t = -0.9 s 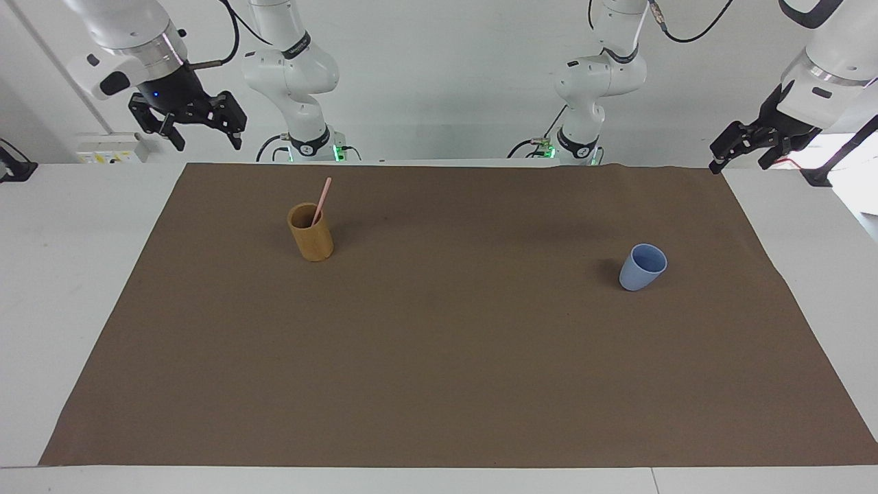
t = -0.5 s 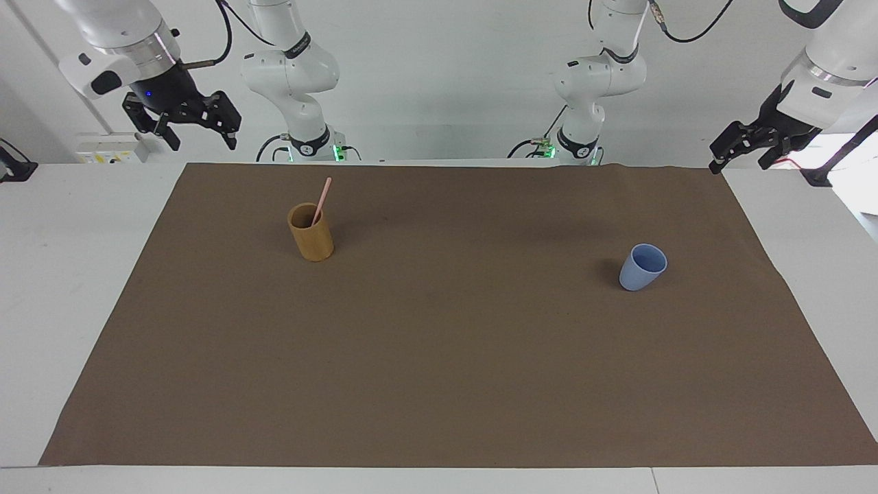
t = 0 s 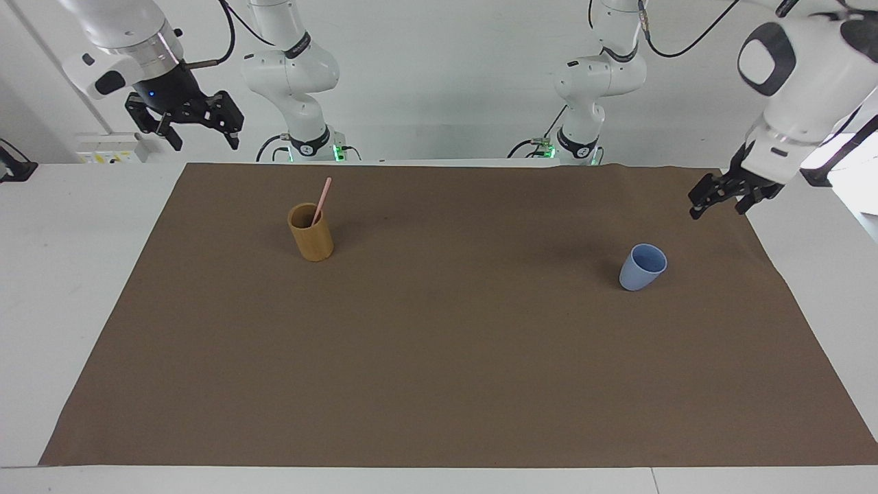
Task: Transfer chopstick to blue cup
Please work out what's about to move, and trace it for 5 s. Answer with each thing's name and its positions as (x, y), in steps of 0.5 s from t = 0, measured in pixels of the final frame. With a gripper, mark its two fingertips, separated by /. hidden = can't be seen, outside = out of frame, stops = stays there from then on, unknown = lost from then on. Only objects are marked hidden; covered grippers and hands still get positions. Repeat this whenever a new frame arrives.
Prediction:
blue cup: (642, 268) (642, 268) (642, 268) (571, 264) (510, 256) (498, 254) stops
robot's left gripper: (695, 217)/(737, 212) (649, 251)/(685, 247) (654, 258)/(673, 255) (596, 260)/(598, 260) (513, 246)/(515, 245) (501, 244)/(525, 239) (603, 235)/(641, 223) (710, 195)/(752, 185) (696, 189)/(740, 182) stops
robot's right gripper: (180, 146)/(233, 145) (175, 146)/(228, 145) (175, 146)/(228, 145) (176, 146)/(228, 145) (176, 146)/(228, 145) (177, 146)/(229, 146) (211, 161)/(260, 160) (285, 190)/(328, 194) (304, 198)/(342, 205) (311, 197)/(342, 204) (314, 196)/(338, 202)

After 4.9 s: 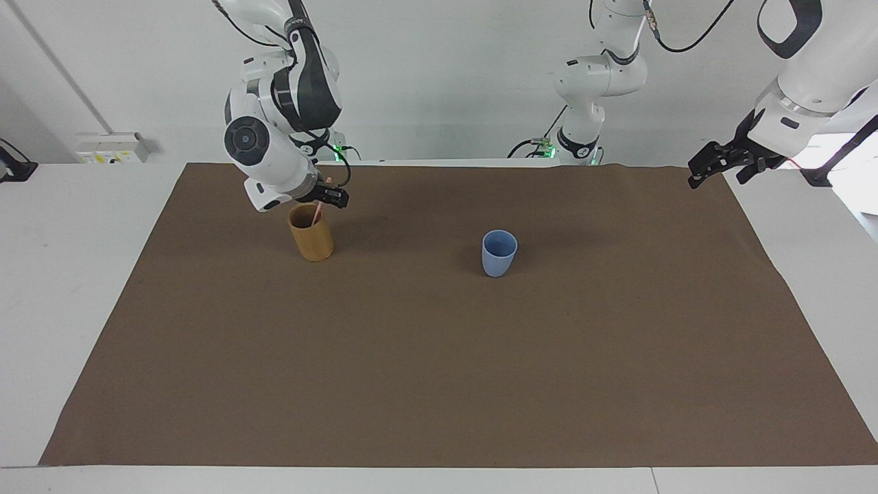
pink chopstick: (317, 215) (318, 213) (316, 207) (318, 184) (371, 144) (470, 168) (518, 190) (516, 196) (510, 216) (508, 228) (509, 228)
robot's right gripper: (313, 197)/(339, 203) (320, 195)/(331, 198) (319, 193)/(323, 194) (306, 158)/(309, 159) (365, 112)/(369, 114) (498, 135)/(501, 137) (534, 169)/(537, 172) (523, 174)/(526, 177) (514, 184)/(517, 187) (506, 172)/(523, 192) (428, 176)/(457, 197)

